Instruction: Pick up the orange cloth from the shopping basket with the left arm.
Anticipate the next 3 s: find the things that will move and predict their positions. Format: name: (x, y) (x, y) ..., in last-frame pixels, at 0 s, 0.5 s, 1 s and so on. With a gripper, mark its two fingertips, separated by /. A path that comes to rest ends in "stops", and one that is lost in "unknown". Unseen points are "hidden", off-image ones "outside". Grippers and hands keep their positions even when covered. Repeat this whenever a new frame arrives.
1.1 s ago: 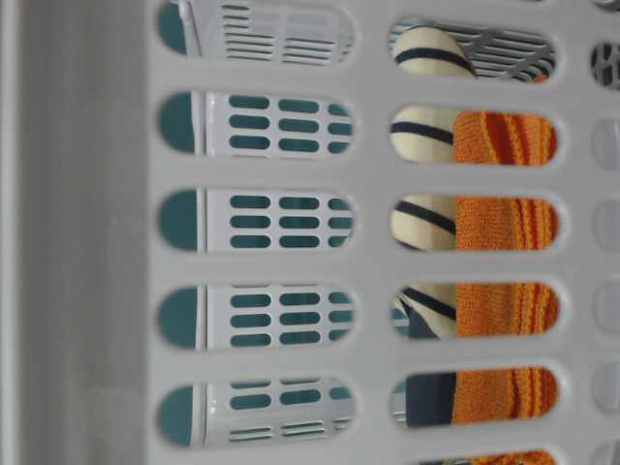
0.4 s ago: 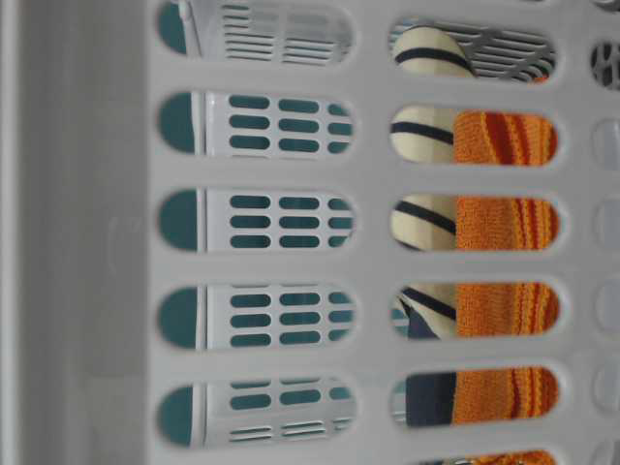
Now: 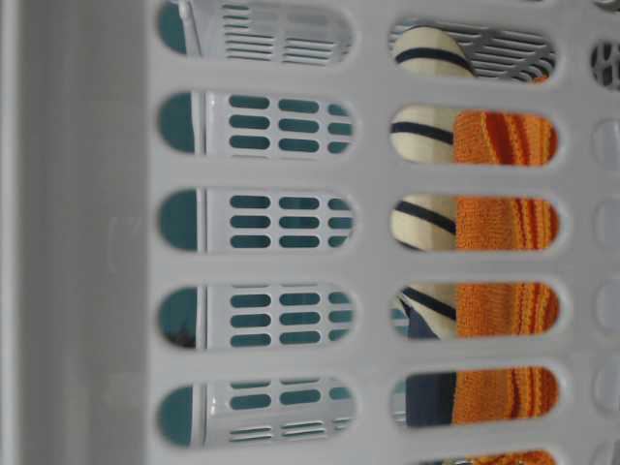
orange cloth: (511, 289) (511, 289) (511, 289) (513, 289) (508, 286) (301, 282) hidden
black robot gripper: (195, 341)/(184, 329) (256, 295)/(252, 274) (366, 285)/(373, 243) (509, 288)/(504, 260) (546, 289)/(540, 272) (321, 280)/(318, 269) outside

